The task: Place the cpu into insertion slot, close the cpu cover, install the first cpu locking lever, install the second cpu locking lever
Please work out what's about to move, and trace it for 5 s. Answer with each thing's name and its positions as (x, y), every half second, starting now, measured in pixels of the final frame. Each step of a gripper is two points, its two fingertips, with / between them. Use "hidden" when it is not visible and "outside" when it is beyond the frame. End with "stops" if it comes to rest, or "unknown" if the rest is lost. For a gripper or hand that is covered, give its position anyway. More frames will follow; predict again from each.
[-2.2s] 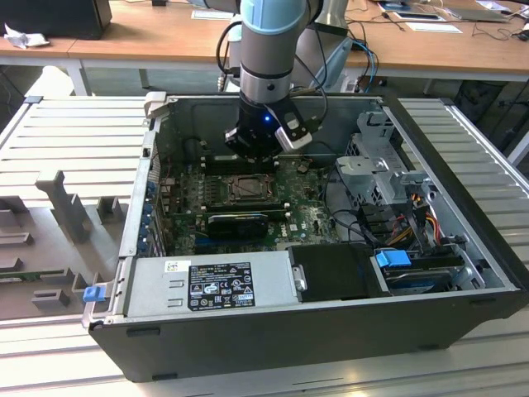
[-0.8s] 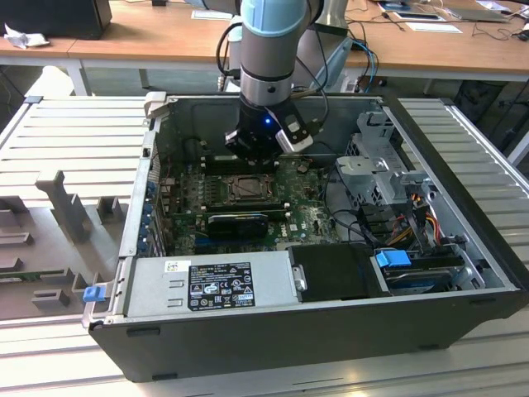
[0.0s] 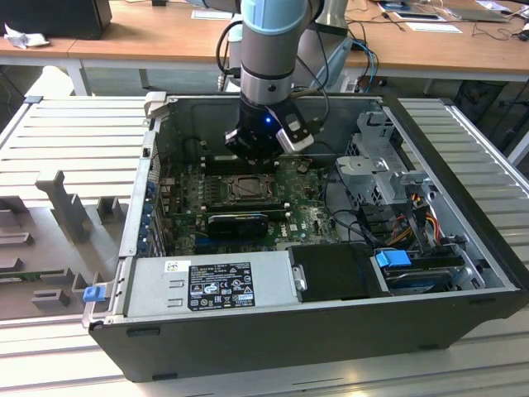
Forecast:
gripper: (258, 173)/(257, 173) (258, 177)/(258, 177) (259, 179)/(258, 179) (259, 180)/(259, 180) (259, 178)/(259, 178) (260, 173)/(259, 173) (260, 175)/(259, 175) (260, 181)/(260, 181) (261, 187)/(261, 187) (261, 189)/(260, 189) (260, 192)/(260, 192)

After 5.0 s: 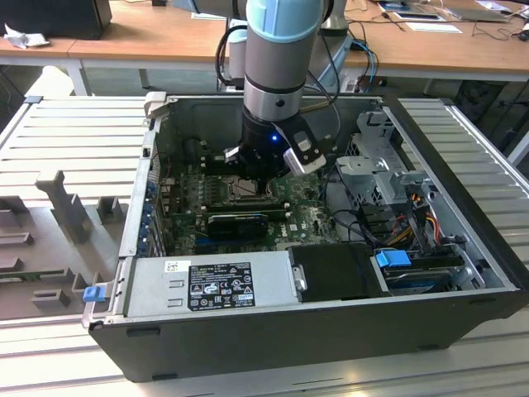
metal cpu locking lever: (249, 190) (249, 193) (249, 196) stops
gripper: (260, 192)/(260, 192) (253, 194)/(252, 194) (243, 195)/(243, 196) (241, 199)/(241, 199) (236, 200)/(235, 200) (234, 201)/(233, 201) (232, 203)/(231, 203) (230, 205)/(229, 205) (226, 203)/(225, 203) (226, 197)/(225, 197) (228, 194)/(228, 194)

